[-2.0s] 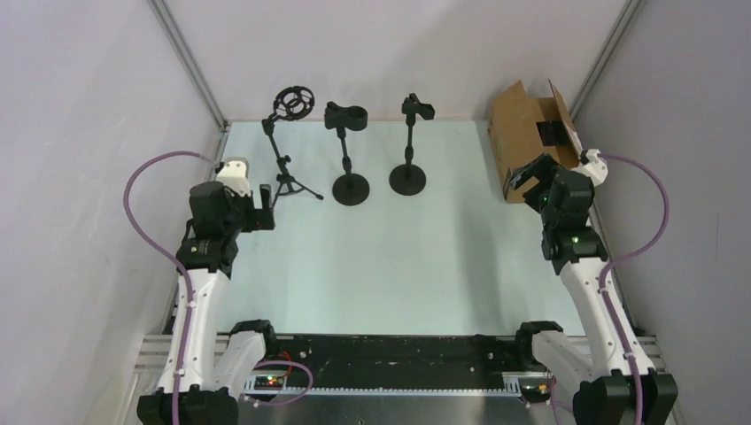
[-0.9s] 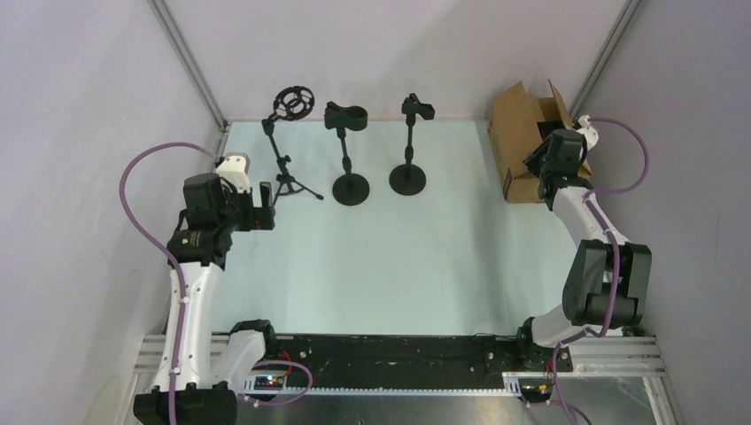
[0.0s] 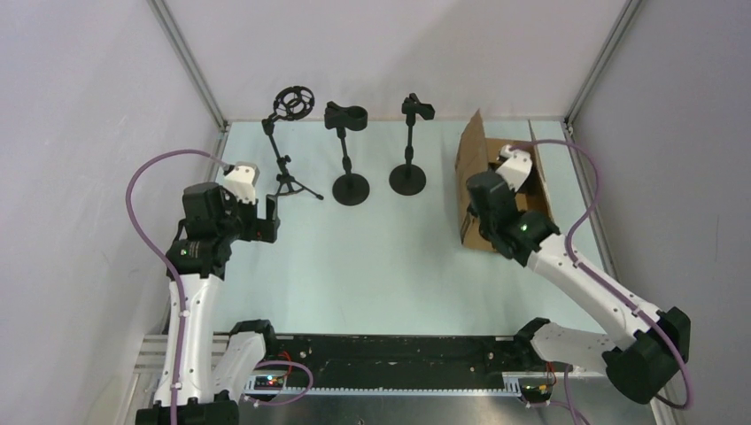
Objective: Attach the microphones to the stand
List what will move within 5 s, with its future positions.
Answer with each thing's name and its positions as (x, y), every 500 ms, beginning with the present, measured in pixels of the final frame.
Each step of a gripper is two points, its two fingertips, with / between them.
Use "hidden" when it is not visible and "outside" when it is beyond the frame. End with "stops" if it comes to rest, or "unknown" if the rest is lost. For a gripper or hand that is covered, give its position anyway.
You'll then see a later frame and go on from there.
cardboard box: (502, 191) (480, 215) (448, 232) (424, 244) (426, 246) (427, 249) (427, 250) (423, 250) (420, 251) (395, 257) (360, 273)
purple glitter microphone: hidden (494, 210) (463, 227) (438, 239) (437, 239) (436, 239) (435, 239) (437, 239) (437, 240) (417, 246) (375, 262)
cream yellow microphone: hidden (478, 211) (447, 227) (421, 240) (420, 241) (420, 241) (420, 241) (420, 241) (419, 241) (395, 247) (354, 264)
robot's left gripper: (243, 215)/(278, 221) (252, 218)/(286, 227) (298, 209)/(325, 228) (336, 215)/(362, 229) (355, 217)/(381, 229) (386, 214)/(411, 229) (368, 217)/(395, 234) (365, 224)/(376, 232) (368, 234)/(375, 239) (349, 241)/(349, 241) (302, 266)/(304, 268)
robot's right gripper: (482, 194)/(482, 194) (445, 242)/(445, 242) (410, 257)/(410, 257) (370, 279)/(387, 272) (396, 256)/(423, 247) (448, 229)/(478, 227) (439, 233)/(469, 229) (445, 226)/(470, 223) (462, 227)/(468, 226) (447, 236)/(447, 236) (404, 247)/(404, 247)

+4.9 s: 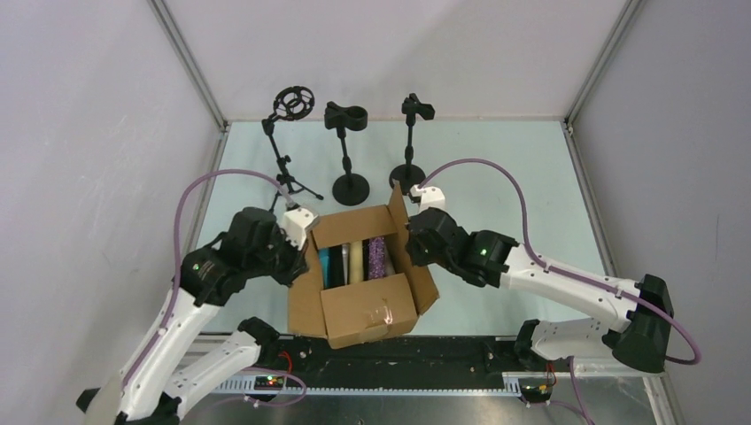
cardboard box: (361, 272) (356, 274) (355, 275) (356, 277) (356, 278) (357, 278) (348, 263) (341, 254) (334, 248) stops
purple glitter microphone: (377, 262) (367, 263) (368, 264) (368, 265) (370, 266) (370, 267) (360, 254) (356, 247) (351, 241) stops
cream yellow microphone: (356, 264) (349, 265) (349, 266) (350, 268) (351, 269) (351, 269) (341, 257) (336, 249) (332, 244) stops
robot's left gripper: (308, 267)/(308, 267) (279, 224)/(303, 244) (329, 207)/(342, 248) (343, 218)/(346, 256) (338, 212)/(340, 247) (333, 216)/(334, 221) (322, 207)/(322, 207) (313, 182)/(313, 182) (307, 188)/(307, 188) stops
robot's right gripper: (407, 247)/(407, 247) (398, 249)/(398, 249) (397, 250)/(397, 250) (401, 253)/(401, 253) (403, 256)/(403, 256) (405, 258)/(405, 258) (398, 248)/(398, 248) (386, 235)/(405, 228) (362, 264)/(380, 248) (334, 281)/(349, 261) (332, 271)/(345, 257)

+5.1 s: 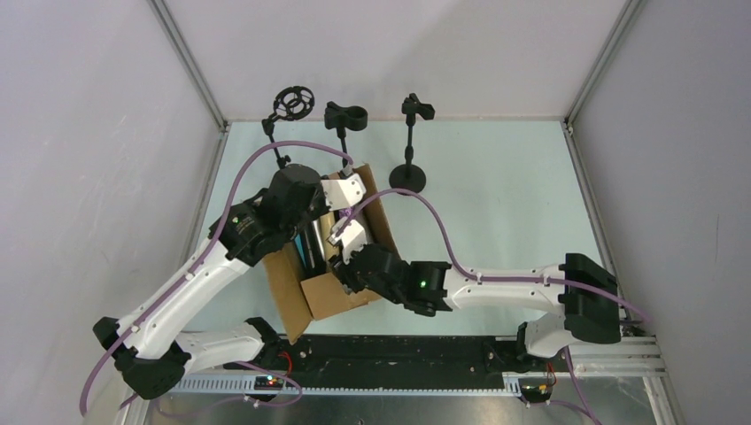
robot's right gripper: (333, 270)/(345, 258) (344, 279)/(349, 273) (341, 260)/(348, 253) (344, 262)/(348, 259) (351, 286)/(356, 281) (332, 275)/(349, 250) (332, 277)/(343, 260) (351, 314)/(359, 299) (362, 304)/(367, 297) (361, 306)/(366, 300) (368, 318)/(373, 312)

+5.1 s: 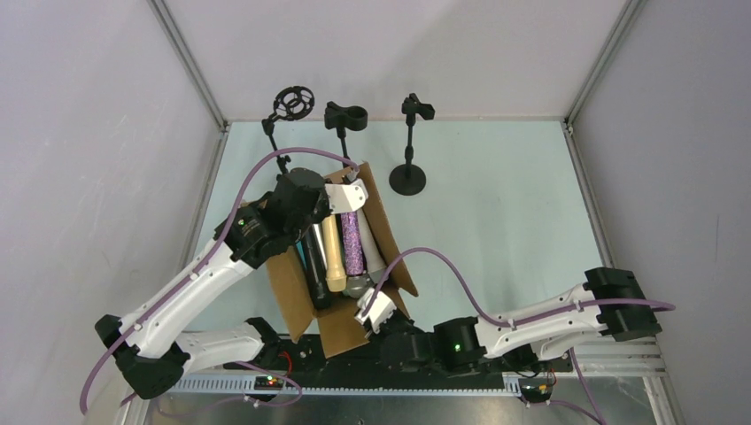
purple glitter microphone: (353, 243) (353, 243) (352, 243) (352, 244) (352, 244) (352, 244) (352, 244) (370, 244) (427, 244) (452, 265) (422, 276)
robot's right gripper: (369, 319)/(373, 314) (378, 319)/(381, 316) (369, 310)/(376, 302) (344, 263)/(364, 251) (349, 241)/(368, 236) (343, 247)/(361, 242) (343, 245)/(358, 241) (345, 254)/(359, 248) (418, 239)/(433, 235) (448, 258)/(462, 256) (416, 269)/(428, 268)

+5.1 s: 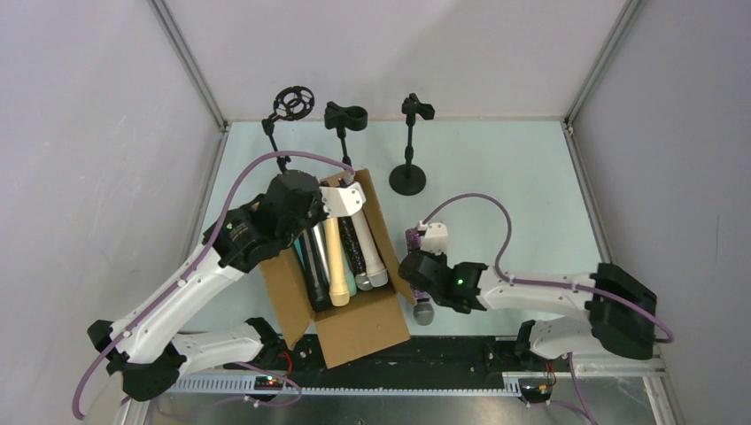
purple glitter microphone: (419, 277) (405, 283) stops
cream yellow microphone: (334, 258) (334, 258) (334, 258) (334, 258) (334, 258) (334, 258) (332, 258) (333, 258) (338, 260) (381, 266) (434, 263)
robot's right gripper: (413, 270)/(425, 269) (399, 276)/(411, 275) (401, 255)/(426, 256) (363, 250)/(393, 237) (325, 277)/(350, 261) (318, 271)/(340, 259) (325, 270)/(339, 262) (327, 270)/(339, 264) (335, 272)/(347, 265) (382, 295)/(394, 287) (438, 274)/(450, 270)

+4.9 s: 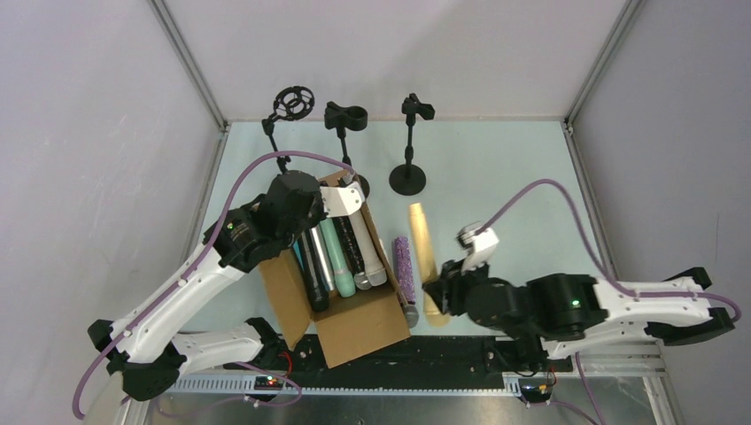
cream yellow microphone: (427, 264) (452, 261) (429, 273) (416, 275) (419, 281) (424, 283) stops
robot's right gripper: (425, 283)/(436, 277) (449, 276)/(461, 274) (429, 288)/(440, 286) (410, 282)/(420, 282) (409, 293)/(425, 294) (421, 286)/(447, 288) (385, 273)/(406, 263) (319, 289)/(344, 269) (306, 276)/(326, 263) (302, 277)/(314, 270) (312, 277)/(324, 269)

